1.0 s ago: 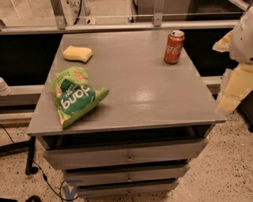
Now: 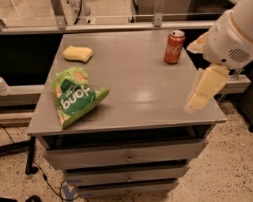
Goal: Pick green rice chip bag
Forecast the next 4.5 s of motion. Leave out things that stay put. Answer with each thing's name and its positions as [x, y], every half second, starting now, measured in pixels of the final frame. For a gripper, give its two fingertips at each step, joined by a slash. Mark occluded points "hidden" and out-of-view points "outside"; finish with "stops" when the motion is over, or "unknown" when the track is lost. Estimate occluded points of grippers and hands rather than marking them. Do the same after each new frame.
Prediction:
green rice chip bag: [76, 96] [76, 96] [76, 96] [76, 96] [76, 96] [73, 97] [69, 102] [72, 98] [78, 86] [88, 75]
robot gripper: [190, 110]/[188, 49] [140, 107]/[147, 52] [94, 109]/[111, 58] [77, 113]/[96, 66] [59, 117]/[81, 73] [59, 111]/[75, 78] [60, 105]/[68, 86] [64, 97]/[70, 82] [70, 83]/[75, 69] [81, 71]/[86, 58]

